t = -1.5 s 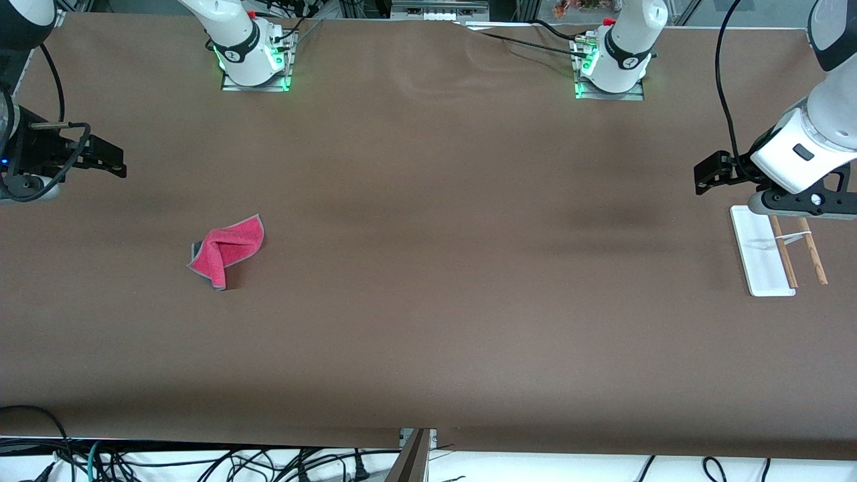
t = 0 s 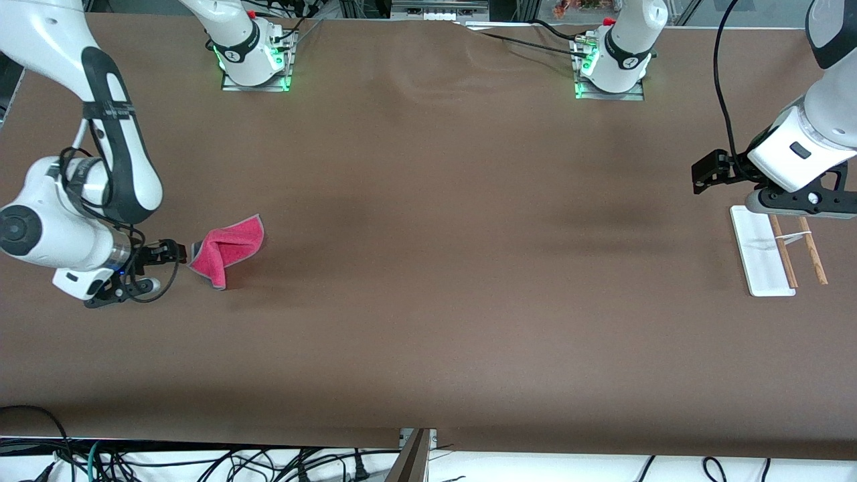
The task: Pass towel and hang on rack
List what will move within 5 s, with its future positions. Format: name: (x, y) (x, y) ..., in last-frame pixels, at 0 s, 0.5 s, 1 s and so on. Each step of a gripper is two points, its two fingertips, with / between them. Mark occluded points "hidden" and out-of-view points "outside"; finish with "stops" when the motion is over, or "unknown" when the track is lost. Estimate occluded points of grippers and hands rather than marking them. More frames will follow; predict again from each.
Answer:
pink and grey towel: (228, 250) (228, 250) (228, 250) (225, 255) (223, 262) (223, 270) (282, 272) (388, 257) (440, 240) (482, 227) (484, 228)
robot's left gripper: (697, 188)/(752, 192) (697, 188)/(752, 192) (697, 188)/(752, 192) (697, 188)/(752, 192) (697, 188)/(752, 192) (697, 188)/(752, 192) (697, 186)/(752, 190) (678, 183)/(730, 188) (657, 186)/(696, 208) (630, 189)/(645, 225) (578, 197)/(589, 236)
robot's right gripper: (142, 270)/(181, 259) (162, 272)/(196, 260) (176, 271)/(200, 263) (188, 268)/(195, 266) (191, 270)/(191, 270) (190, 272)/(191, 272) (268, 255)/(268, 255) (372, 227)/(373, 227) (468, 189)/(469, 189) (472, 189)/(473, 189) (475, 192)/(476, 191)

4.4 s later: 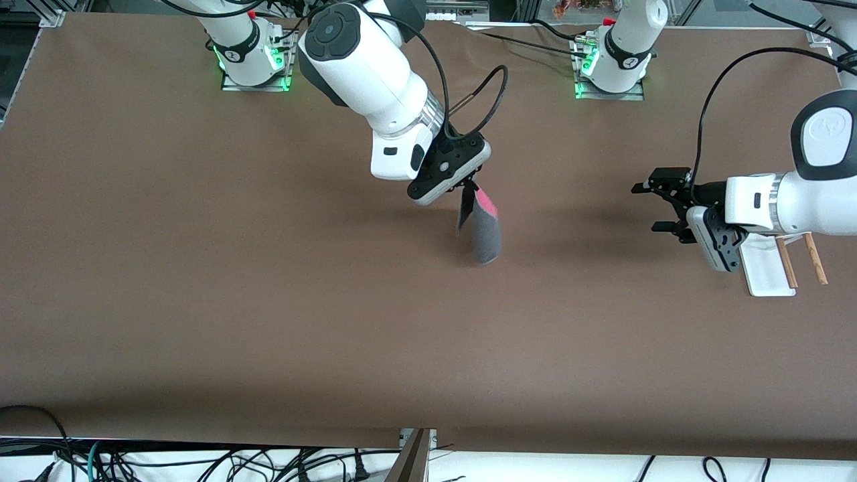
pink and grey towel: (482, 226) (484, 228) (480, 230) (469, 233) (473, 234) (474, 231) (475, 229) (522, 240) (578, 254) (647, 263) (753, 251)
robot's left gripper: (634, 189)/(652, 224) (589, 196)/(600, 235) (532, 205)/(546, 244) (505, 218)/(523, 255) (481, 216)/(499, 251) (481, 235)/(485, 242) (484, 240)/(484, 240) (486, 241)/(487, 242) (526, 246)/(527, 246) (675, 242)/(676, 243) (800, 230)/(801, 231)
robot's right gripper: (472, 189)/(473, 188) (474, 191)/(475, 190) (482, 190)/(483, 189) (483, 191)/(484, 191) (484, 192)/(484, 191) (484, 192)/(484, 192) (484, 192)/(485, 192) (460, 209)/(488, 189) (366, 244)/(411, 224) (215, 254)/(267, 247) (76, 208)/(133, 213)

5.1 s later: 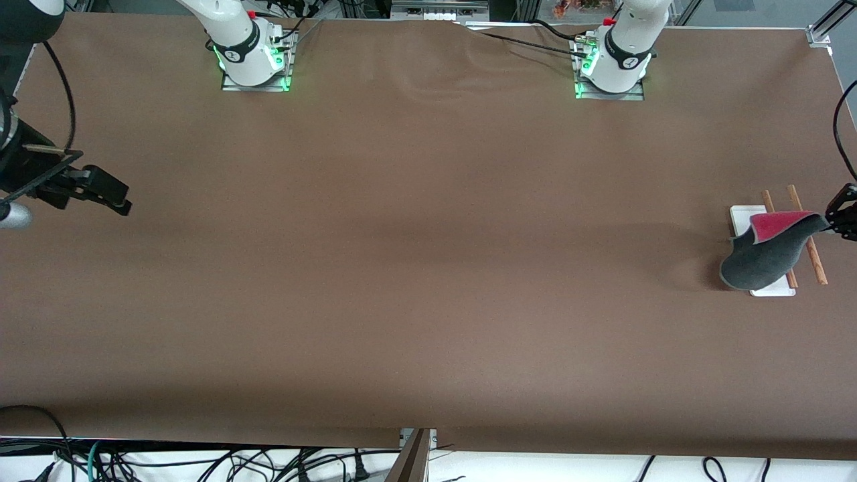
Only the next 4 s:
pink and grey towel: (769, 249) (791, 241) (790, 241) (787, 241) (782, 242) stops
robot's left gripper: (807, 228)/(808, 228) outside (856, 232)/(856, 232) (848, 236)/(848, 237) (835, 229)/(852, 246) outside (856, 201)/outside (742, 219)/(782, 239) (686, 207)/(739, 217)
robot's right gripper: (64, 202)/(123, 208) (55, 186)/(115, 188) (49, 172)/(108, 175) (42, 168)/(101, 168) (49, 169)/(107, 168) (58, 171)/(116, 169) stops

